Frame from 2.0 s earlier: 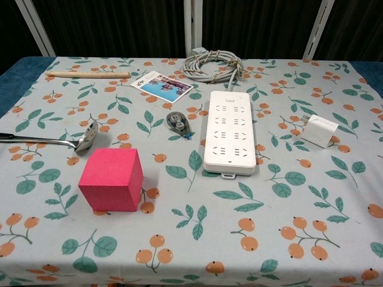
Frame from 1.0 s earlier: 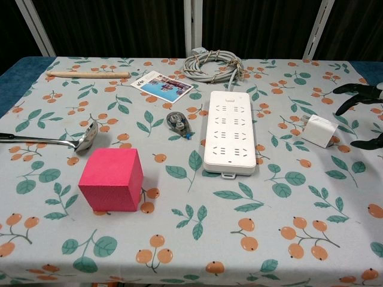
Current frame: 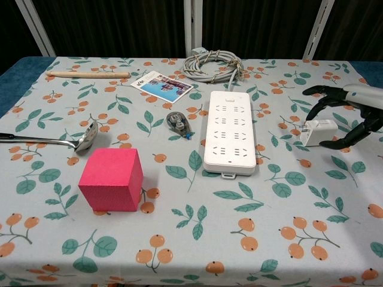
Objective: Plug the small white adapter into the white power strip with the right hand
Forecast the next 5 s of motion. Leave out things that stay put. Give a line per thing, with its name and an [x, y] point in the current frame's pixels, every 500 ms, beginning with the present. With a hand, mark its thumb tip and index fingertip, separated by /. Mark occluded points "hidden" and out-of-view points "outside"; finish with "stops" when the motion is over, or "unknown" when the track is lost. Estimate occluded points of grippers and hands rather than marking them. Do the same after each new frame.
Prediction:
small white adapter: [318, 133] [318, 133] [318, 133] [321, 119] [320, 109] [311, 115] [305, 116] stops
right robot hand: [320, 143]/[307, 120] [342, 143]/[324, 117] [325, 139]/[315, 123] [325, 125]/[316, 110] [327, 116]/[315, 102] [319, 120]/[304, 107] [312, 121]/[295, 108] [314, 126]/[287, 97] [316, 121]/[296, 88] [318, 122]/[307, 96] [310, 117]/[301, 101]

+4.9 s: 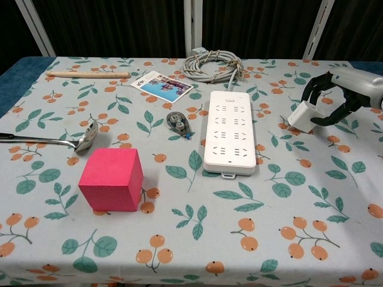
small white adapter: [306, 117] [300, 103] [270, 88] [231, 105] [233, 106] [232, 106] [232, 107] [232, 109] [232, 111] stops
right robot hand: [312, 120]/[302, 103] [304, 106]/[296, 91] [273, 90]/[262, 75] [232, 107]/[223, 91] [233, 108]/[225, 91] [232, 108]/[225, 91] [232, 110]/[224, 93] [230, 113]/[223, 95] [231, 115]/[222, 95] [234, 113]/[218, 86] [227, 76]/[220, 72]

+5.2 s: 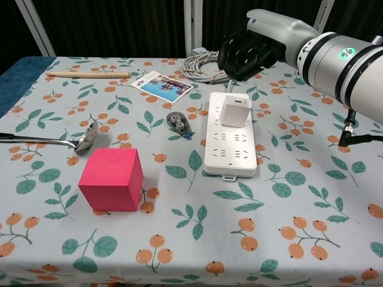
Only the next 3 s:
right robot hand: [224, 62]/[221, 67] [215, 51]/[211, 49] [198, 67]/[194, 66] [190, 71]/[186, 69] [185, 77]/[180, 75] [199, 48]/[195, 46] [271, 42]/[256, 31]

